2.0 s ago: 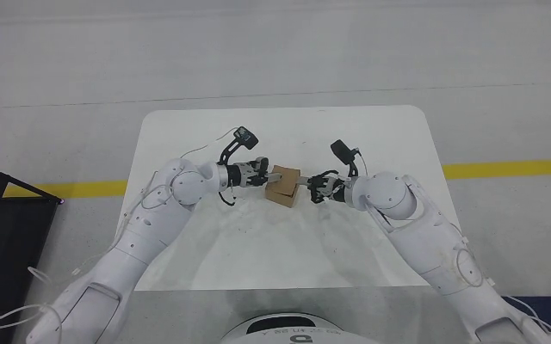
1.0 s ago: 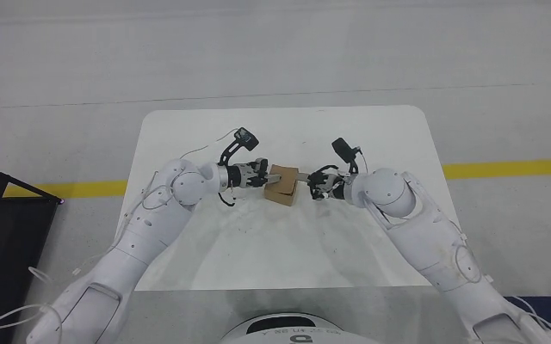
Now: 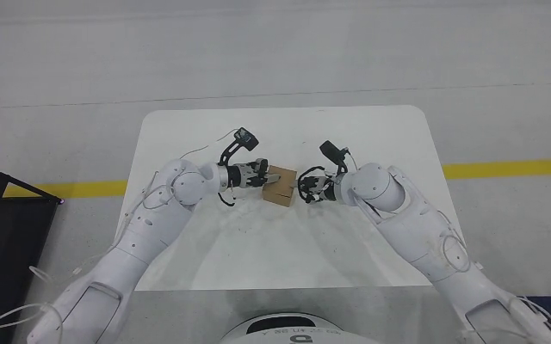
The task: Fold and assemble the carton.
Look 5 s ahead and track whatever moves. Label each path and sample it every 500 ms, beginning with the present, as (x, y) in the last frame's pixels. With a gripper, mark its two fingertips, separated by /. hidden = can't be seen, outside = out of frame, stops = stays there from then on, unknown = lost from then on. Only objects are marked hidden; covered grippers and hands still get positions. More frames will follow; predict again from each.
small brown cardboard carton: (279, 186) (279, 186) (279, 186) (279, 186) (277, 186) (275, 186) (273, 187) (271, 187) (270, 186) (266, 185) (259, 186)
robot's left gripper: (266, 166)/(281, 179) (265, 163)/(282, 178) (258, 156)/(277, 174) (256, 158)/(276, 175) (256, 158)/(275, 176) (256, 157)/(275, 175) (255, 157)/(275, 175) (254, 153)/(274, 172) (243, 146)/(266, 167) (222, 143)/(251, 172) (197, 143)/(229, 173)
robot's right gripper: (289, 183)/(309, 195) (289, 178)/(310, 193) (291, 178)/(311, 192) (288, 183)/(309, 196) (284, 186)/(309, 199) (284, 177)/(314, 197) (282, 184)/(309, 198) (277, 180)/(310, 197) (295, 178)/(320, 196) (276, 190)/(305, 202) (261, 190)/(291, 199)

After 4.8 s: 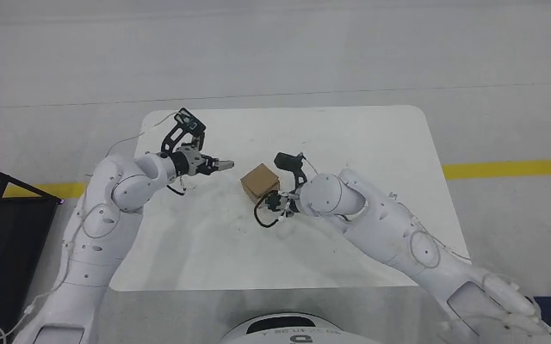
robot's left gripper: (202, 137)/(235, 166) (205, 161)/(234, 194) (211, 163)/(239, 197) (206, 153)/(238, 182) (220, 149)/(250, 178) (222, 142)/(253, 170) (214, 160)/(238, 199) (225, 165)/(249, 203) (224, 159)/(251, 195) (227, 161)/(252, 198) (229, 161)/(254, 198)
robot's right gripper: (254, 202)/(288, 207) (290, 167)/(313, 187) (279, 173)/(305, 191) (265, 192)/(296, 200) (273, 197)/(305, 203) (280, 176)/(306, 193) (279, 168)/(301, 186) (273, 169)/(297, 188) (272, 172)/(296, 189) (275, 170)/(292, 191) (273, 167)/(291, 191)

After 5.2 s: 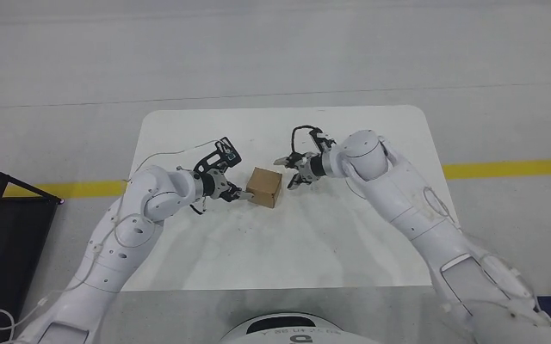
small brown cardboard carton: (264, 187) (265, 186) (266, 184) (267, 180) (269, 179) (270, 178) (270, 178) (270, 179) (271, 179) stops
robot's left gripper: (229, 161)/(253, 198) (230, 157)/(255, 194) (227, 157)/(255, 191) (227, 156)/(257, 186) (227, 157)/(259, 185) (228, 157)/(260, 184) (227, 157)/(259, 184) (226, 155)/(258, 181) (228, 153)/(261, 179) stops
robot's right gripper: (273, 159)/(291, 185) (270, 165)/(289, 187) (268, 170)/(292, 189) (268, 174)/(295, 191) stops

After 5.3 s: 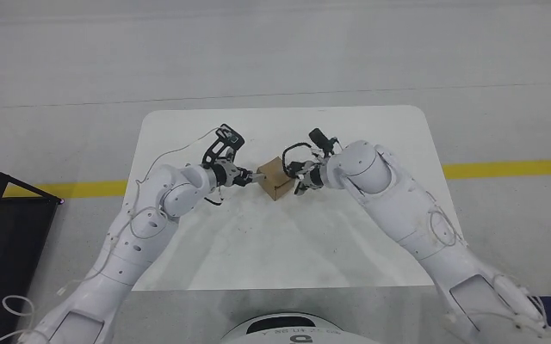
robot's left gripper: (234, 152)/(266, 179) (234, 155)/(264, 183) (235, 155)/(265, 182) (235, 153)/(265, 180) (235, 153)/(266, 179) (235, 152)/(266, 178) (229, 150)/(261, 174) (234, 150)/(266, 174) (236, 150)/(268, 173) (234, 149)/(266, 172) (228, 145)/(261, 166)
robot's right gripper: (275, 168)/(298, 188) (287, 164)/(303, 188) (290, 149)/(318, 171) (283, 149)/(308, 163) (276, 156)/(294, 166) (277, 159)/(291, 167) stops

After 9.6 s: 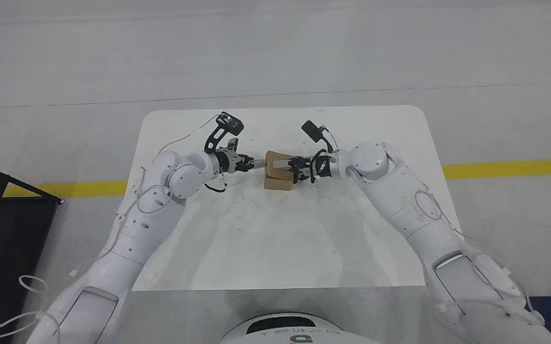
small brown cardboard carton: (279, 171) (282, 171) (282, 171) (281, 170) (281, 170) (281, 169) (281, 169) (281, 168) (279, 167) (274, 166) (271, 163)
robot's left gripper: (235, 144)/(267, 165) (238, 145)/(270, 166) (240, 145)/(272, 167) (232, 143)/(263, 164) (244, 144)/(275, 165) (242, 145)/(272, 166) (240, 141)/(270, 162) (243, 141)/(271, 161) (249, 144)/(274, 164) (265, 153)/(266, 154) (262, 149)/(262, 150)

